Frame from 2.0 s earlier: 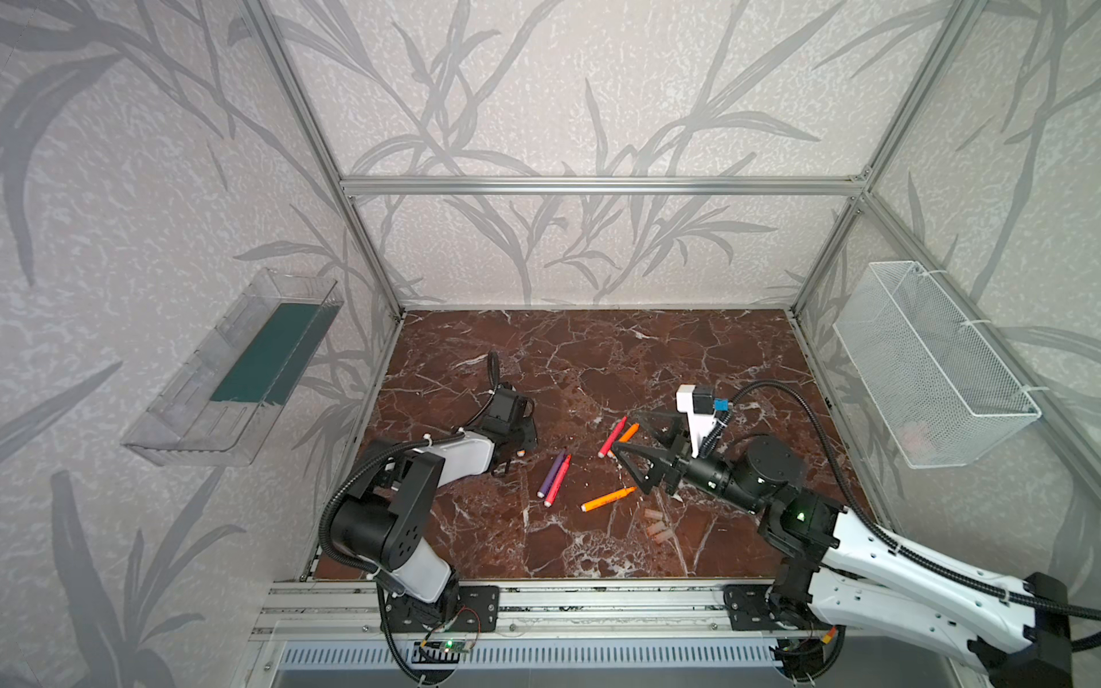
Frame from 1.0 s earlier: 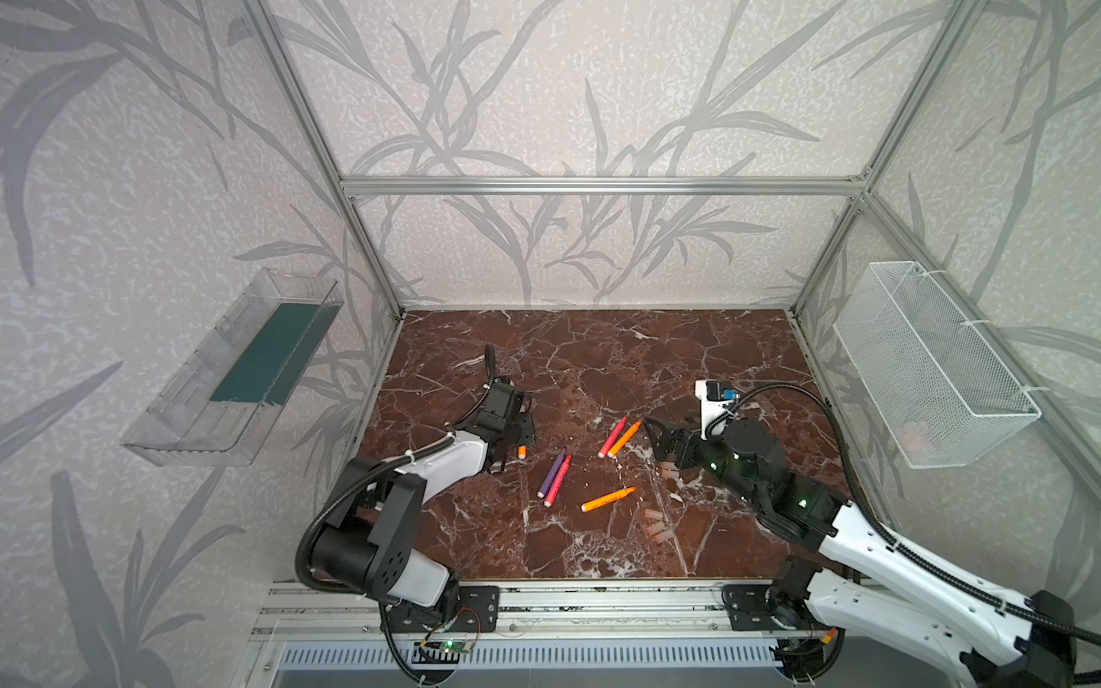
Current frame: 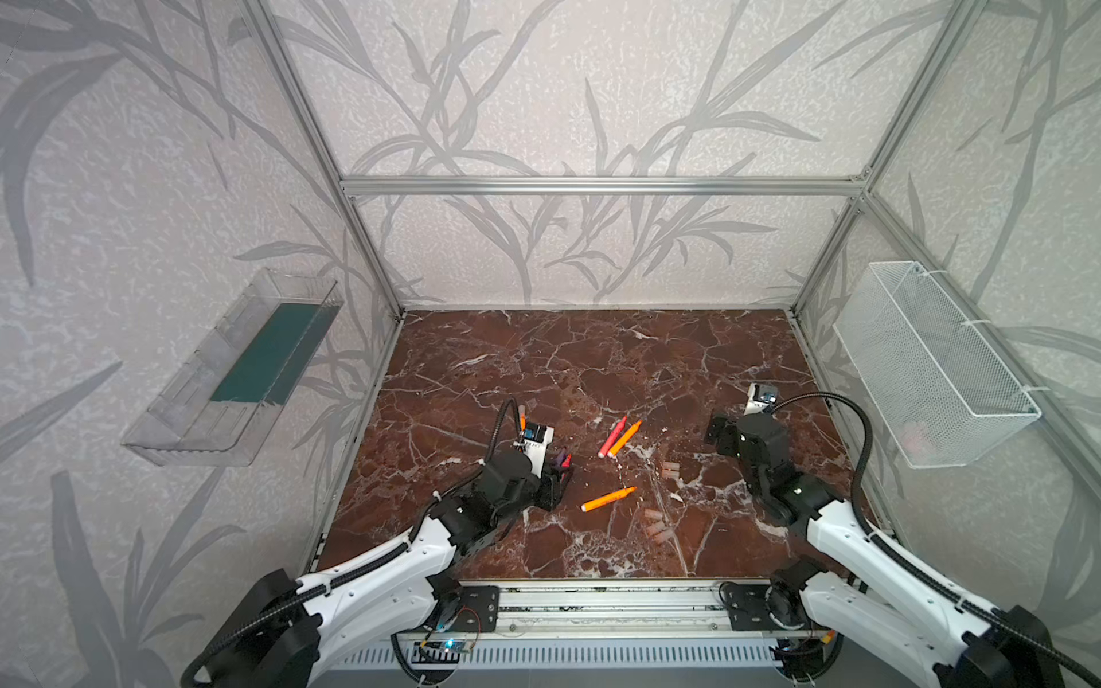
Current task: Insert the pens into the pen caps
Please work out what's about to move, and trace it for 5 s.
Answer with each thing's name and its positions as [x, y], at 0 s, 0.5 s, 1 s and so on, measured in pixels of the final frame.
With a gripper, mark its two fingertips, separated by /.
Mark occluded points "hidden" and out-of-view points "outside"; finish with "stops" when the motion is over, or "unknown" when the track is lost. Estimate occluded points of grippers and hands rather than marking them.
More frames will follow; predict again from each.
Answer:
robot's left gripper: [562, 463]/[577, 469] [609, 478]/[622, 485] [626, 450]/[640, 457] [621, 440]/[636, 448] [623, 443]/[633, 449] [628, 446]/[633, 449] [626, 451]/[630, 453] stops
robot's right gripper: [714, 410]/[758, 418] [711, 417]/[755, 424] [708, 416]/[752, 422] [707, 415]/[750, 421] [705, 417]/[749, 422] [707, 417]/[750, 423] [661, 425]/[692, 427] [624, 435]/[648, 436] [616, 430]/[630, 432] [617, 424]/[626, 427] [618, 426]/[621, 427]

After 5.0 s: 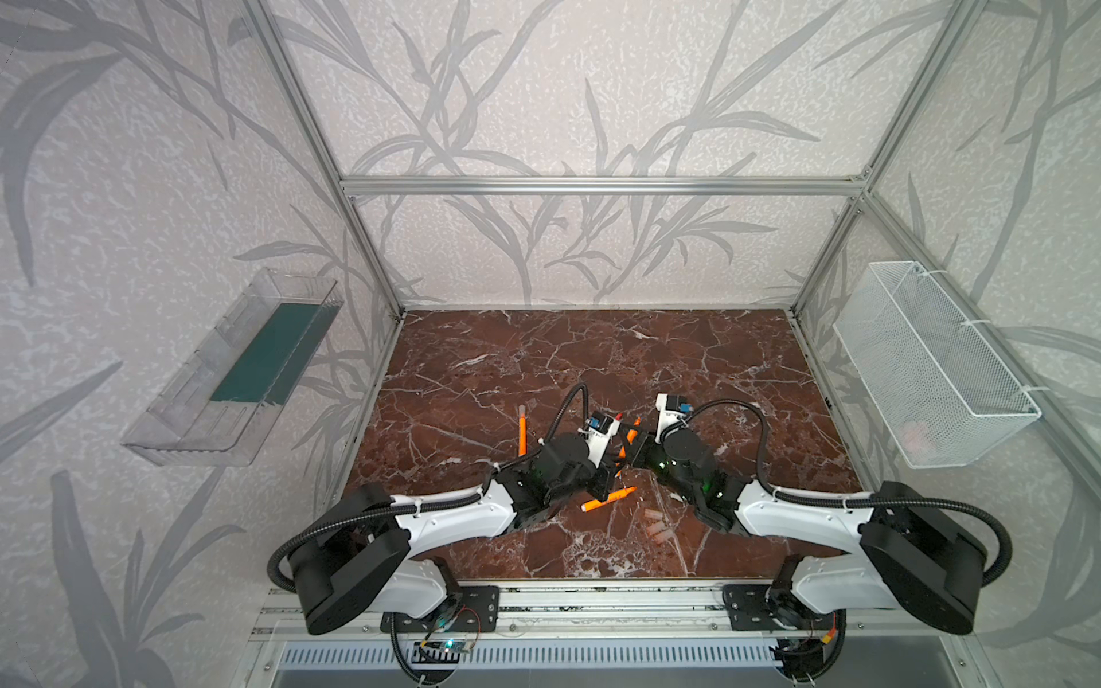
orange pen: [628, 440] [623, 442] [620, 442] [621, 444] [623, 447] [624, 449] [615, 444] [590, 430] [573, 425] stops
robot's left gripper: [627, 458]/[630, 461] [622, 456]/[633, 464] [625, 458]/[629, 461] [631, 458]/[635, 462] [633, 463]/[637, 467] [631, 460]/[638, 466] [632, 461]/[635, 463] [593, 431]/[598, 433] [583, 434]/[588, 436] stops
robot's right gripper: [618, 426]/[621, 427] [609, 431]/[613, 431] [606, 431]/[609, 432] [611, 429]/[622, 430] [617, 432]/[622, 432] [616, 434]/[620, 434] [612, 437]/[615, 437] [638, 434]/[653, 435] [677, 448]/[690, 451] [668, 455]/[680, 457] [661, 457]/[676, 459]

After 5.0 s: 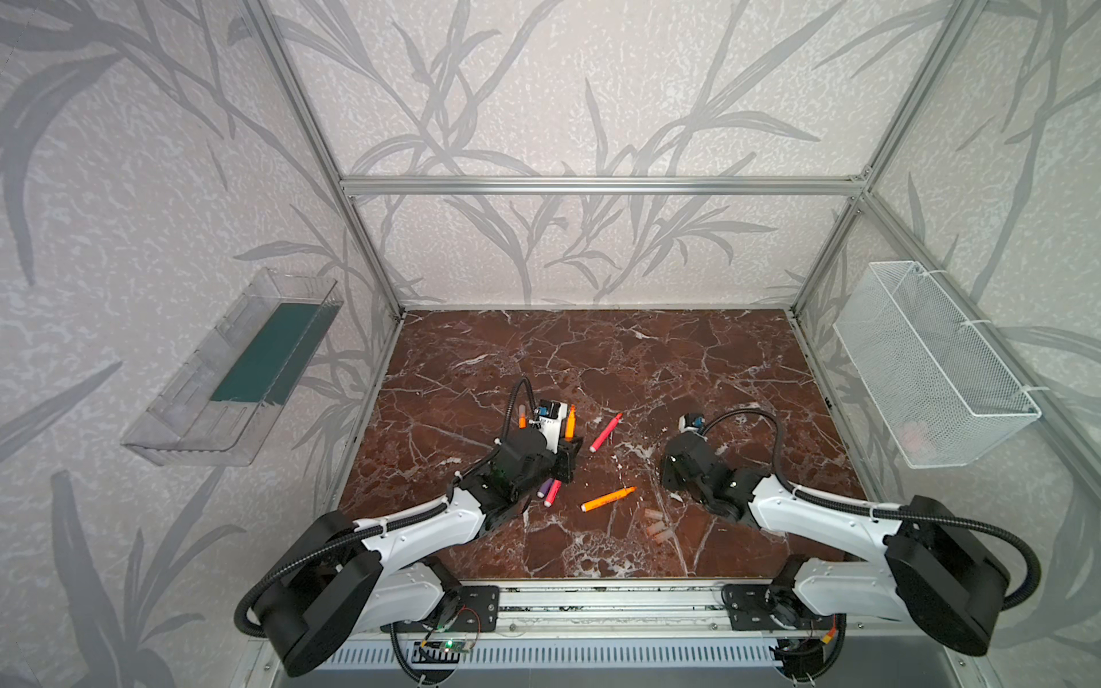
robot's right gripper: [660, 459]/[677, 461] [658, 473]/[688, 476] [658, 474]/[686, 476] [670, 477]/[696, 479] [686, 481]/[702, 483] [669, 471]/[692, 474] [673, 467]/[694, 470] [685, 471]/[697, 473] [688, 465]/[703, 468] [692, 462]/[700, 464] [693, 457]/[698, 458]

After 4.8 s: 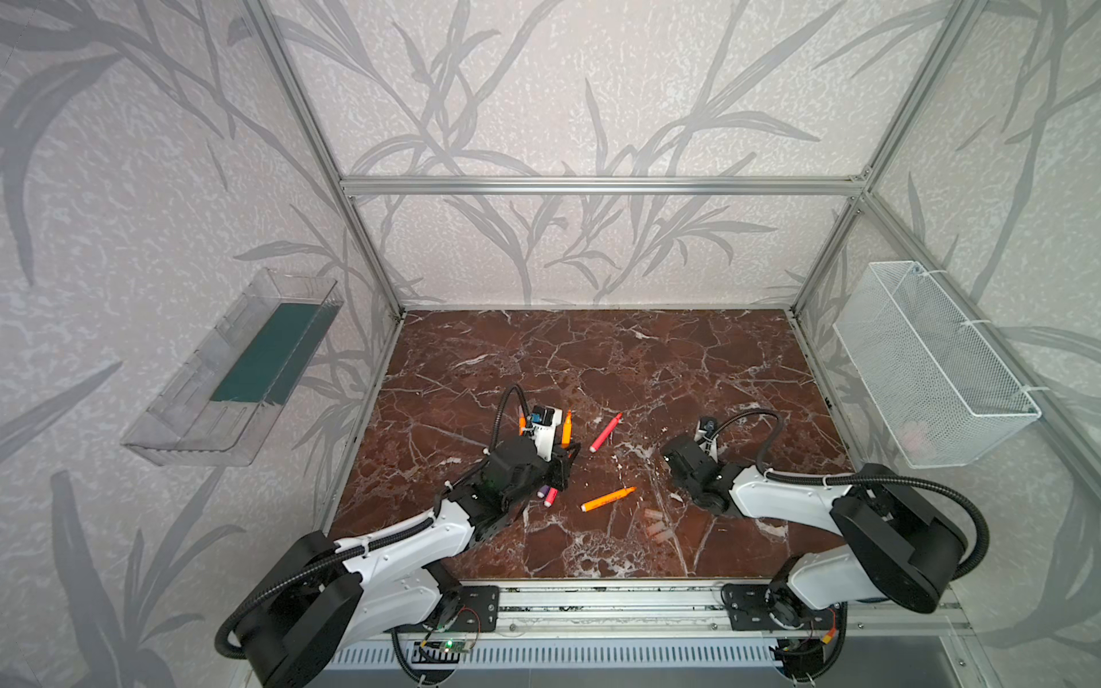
orange pen: [566, 433] [582, 440] [603, 450] [616, 456] [615, 455] [614, 454] [614, 458] [613, 462] [610, 464] [603, 463] [598, 463]
translucent pen cap: hidden hidden hidden [638, 414] [631, 417] [623, 419] [620, 425] [620, 431] [618, 435] stops
robot's left gripper: [580, 443]/[584, 445] [596, 451]/[600, 453] [625, 472]/[628, 475] [633, 468]/[637, 470] [632, 467]/[635, 470] [630, 463]/[634, 466] [630, 467]/[634, 469] [633, 471]/[636, 473] [627, 476]/[630, 479] [620, 463]/[623, 466] [617, 472]/[620, 476]
robot's right gripper: [691, 461]/[696, 462] [689, 433]/[693, 434] [658, 414]/[661, 414] [629, 408]/[632, 408] [621, 404]/[625, 404] [615, 412]/[618, 412] [618, 424]/[621, 424] [620, 428]/[623, 427] [616, 435]/[619, 434] [615, 447]/[633, 438] [606, 431]/[619, 424]

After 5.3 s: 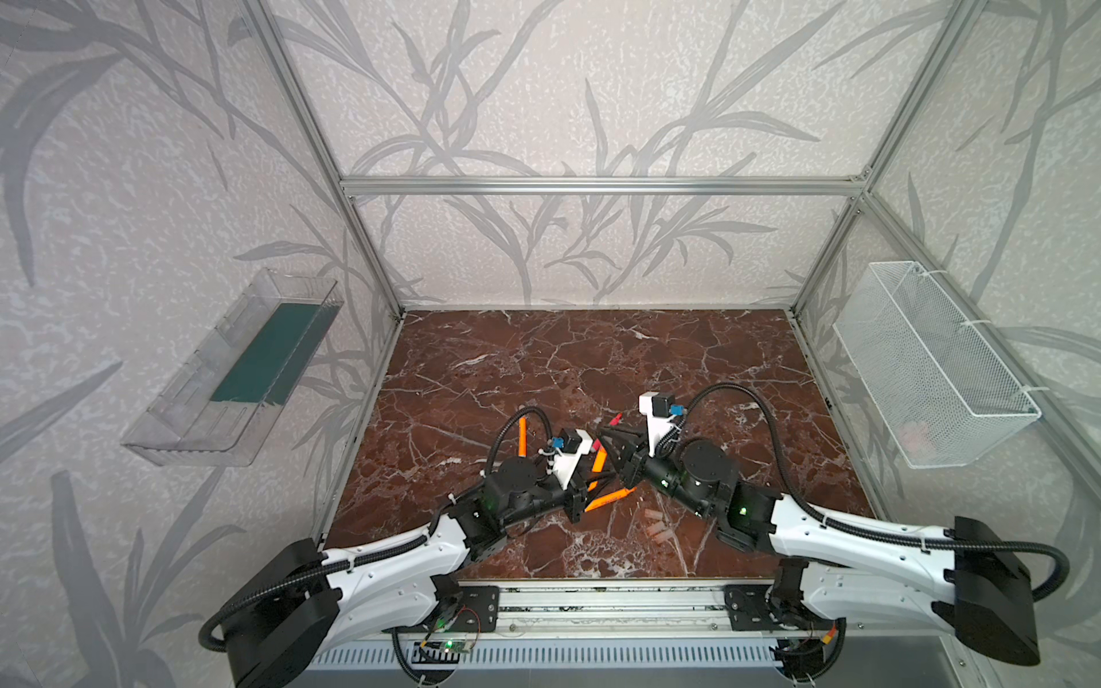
orange pen: [597, 464] [593, 462] [586, 457] [578, 449] [561, 423] [542, 420] hidden hidden hidden [538, 430] [538, 430]
translucent pen cap: [604, 433] [599, 433] [594, 432] [586, 427] [564, 402] [544, 401] hidden hidden hidden [533, 408] [533, 408]
robot's left gripper: [616, 473]/[619, 477] [607, 466]/[611, 470] [596, 449]/[600, 453] [595, 457]/[598, 461] [583, 436]/[587, 439] [546, 431]/[550, 431] [515, 439]/[519, 437] [517, 434]/[522, 432] [515, 435]/[530, 430] [515, 415]/[533, 411] [573, 444]/[588, 448]
robot's right gripper: [598, 430]/[603, 427] [592, 433]/[596, 431] [588, 422]/[592, 421] [583, 426]/[586, 424] [583, 444]/[597, 439] [684, 417]/[714, 419] [742, 427]/[778, 440] [737, 427]/[773, 439] stops

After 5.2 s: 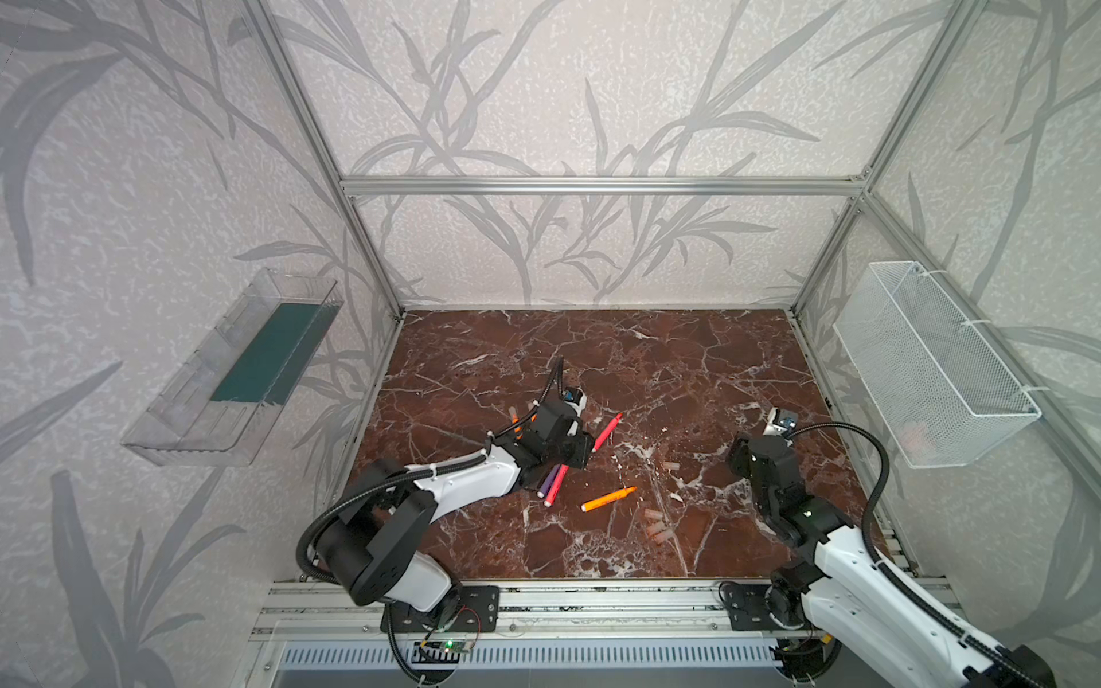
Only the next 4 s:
robot's left gripper: [584, 436]/[599, 441] [594, 437]/[611, 442] [595, 434]/[612, 440] [605, 435]/[614, 439] [608, 438]/[612, 439] [601, 447]/[605, 449] stops
robot's right gripper: [738, 433]/[768, 443] [739, 429]/[768, 439] [741, 433]/[765, 442] [740, 429]/[770, 439] [735, 432]/[767, 441] [725, 432]/[756, 439] [628, 461]/[651, 451] [596, 456]/[614, 446] [582, 446]/[599, 437]

